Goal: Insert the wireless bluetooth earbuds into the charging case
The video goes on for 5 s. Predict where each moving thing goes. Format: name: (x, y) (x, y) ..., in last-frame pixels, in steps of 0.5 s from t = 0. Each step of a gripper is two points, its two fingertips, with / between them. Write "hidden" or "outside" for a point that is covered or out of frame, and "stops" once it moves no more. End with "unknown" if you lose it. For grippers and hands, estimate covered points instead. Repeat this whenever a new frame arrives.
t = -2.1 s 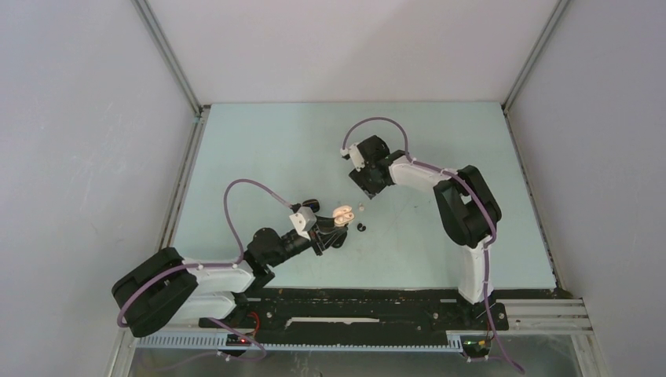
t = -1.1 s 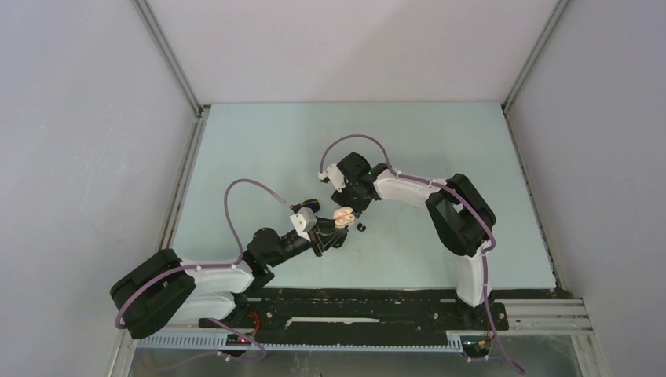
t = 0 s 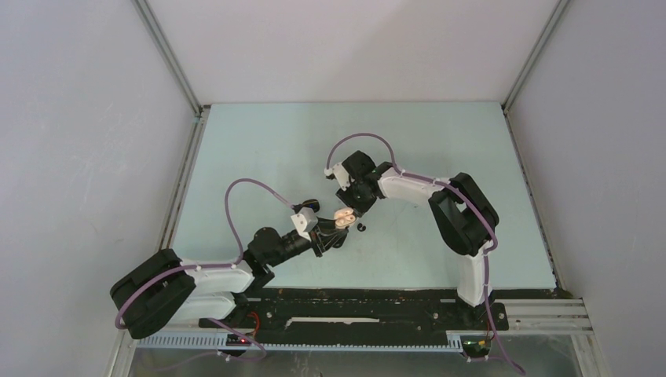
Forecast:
beige earbud: hidden hidden hidden hidden (407, 275) (427, 294) (431, 294) hidden hidden hidden hidden
robot's right gripper: (355, 214)/(360, 208) (354, 214)/(359, 208) (354, 213)/(359, 208) (355, 213)/(359, 208) (359, 206)/(359, 206) (380, 203)/(381, 203) (420, 228)/(422, 224) (431, 273)/(431, 266) (431, 282)/(427, 276) (434, 296)/(426, 292) (433, 296)/(426, 293)

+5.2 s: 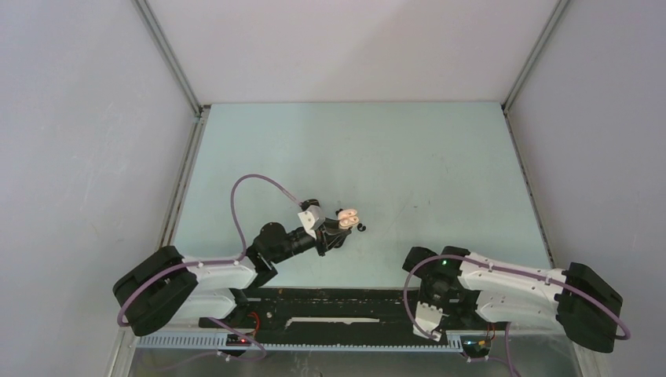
robot's right gripper: (433, 295)/(426, 293) (420, 284)/(417, 283) (403, 266)/(402, 263) (399, 236)/(401, 233) (406, 225)/(410, 222) (406, 215)/(418, 209) (402, 219)/(414, 211) (402, 222)/(409, 215) (403, 223)/(407, 218) (402, 220)/(405, 217) (402, 226)/(405, 223)

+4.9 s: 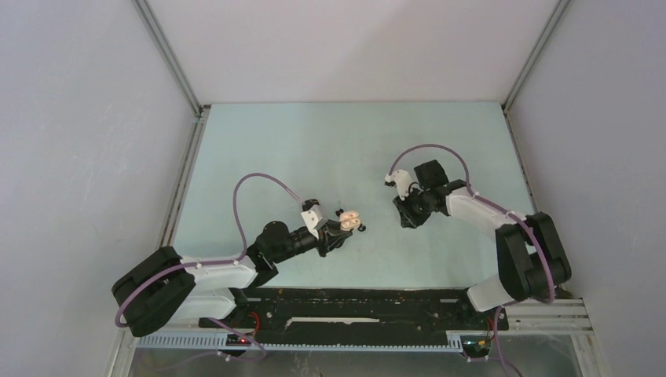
beige charging case: (350, 220) (362, 233) (367, 240) (369, 243) (370, 245) (370, 245) (369, 244) stops
robot's left gripper: (349, 227)/(352, 231) (362, 240)/(364, 245) (362, 245)/(363, 250) (364, 247)/(365, 251) (366, 247)/(367, 252) (367, 247)/(368, 252) (367, 248)/(368, 253) (368, 246)/(370, 251) (362, 239)/(364, 244) (368, 244)/(369, 249) (369, 246)/(370, 251)
robot's right gripper: (402, 224)/(405, 221) (404, 245)/(406, 242) (398, 252)/(399, 250) (388, 251)/(390, 249) (383, 250)/(384, 248) (383, 249)/(385, 247) (382, 250)/(384, 248) (383, 241)/(390, 235) (398, 228)/(404, 217) (391, 238)/(392, 220) (384, 244)/(383, 226)

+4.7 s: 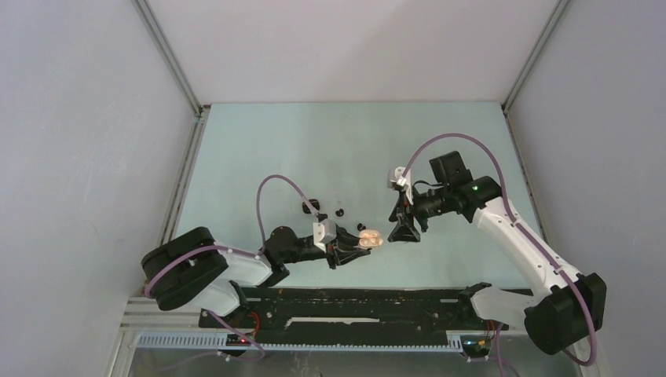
beige charging case: (370, 238) (370, 240) (369, 240) (367, 240) (368, 239) (370, 241) (369, 239) (368, 212) (386, 209) (391, 212) (380, 212)
robot's left gripper: (369, 245)/(370, 250) (369, 246)/(370, 250) (369, 245)/(370, 250) (369, 246)/(370, 250) (369, 245)/(370, 250) (370, 246)/(370, 251) (369, 246)/(370, 250) (359, 218)/(361, 221) (386, 217)/(389, 217) (387, 221)/(392, 222) (354, 219)/(364, 222)
robot's right gripper: (388, 239)/(389, 221) (383, 246)/(381, 228) (378, 246)/(377, 230) (374, 243)/(373, 228) (373, 239)/(373, 223) (374, 241)/(372, 223) (393, 249)/(388, 229) (416, 208)/(431, 193) stops

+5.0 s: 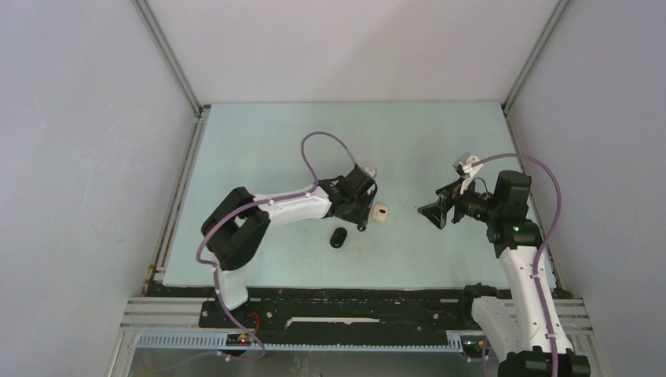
black oval charging case: (338, 237) (338, 237) hidden hidden hidden hidden hidden (366, 236) (364, 244) (363, 250) hidden
robot's left gripper: (356, 219)/(366, 222) (330, 231)/(342, 235) (333, 237)/(343, 242) (339, 238)/(348, 243) (347, 243)/(364, 247) (351, 248)/(367, 254) (355, 235)/(371, 245) (360, 216)/(374, 226) (362, 231)/(376, 240) (360, 241)/(374, 251) (359, 248)/(370, 262)

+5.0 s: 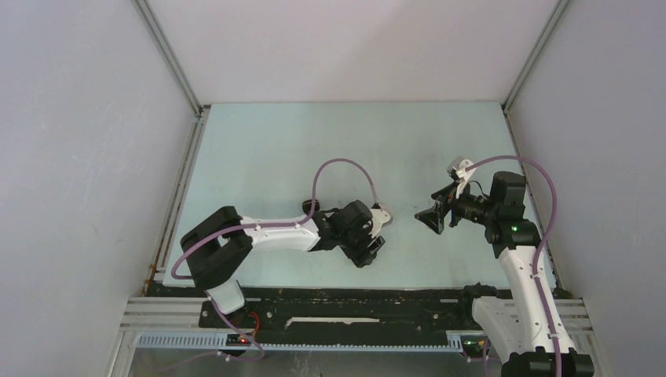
robot's left gripper: (359, 248)/(370, 262) (362, 253)/(368, 263) (360, 250)/(365, 260) (365, 232)/(371, 242) (367, 234)/(373, 245) (371, 235)/(377, 245) (368, 228)/(378, 244) (340, 213)/(362, 225) (376, 227)/(380, 236) (389, 229)/(390, 234) (390, 234)/(390, 237)
robot's right gripper: (416, 214)/(431, 196) (415, 214)/(430, 196) (415, 212)/(426, 205) (391, 234)/(395, 228) (383, 240)/(386, 234) (378, 242)/(379, 238) (380, 238)/(380, 236) (390, 232)/(390, 228) stops

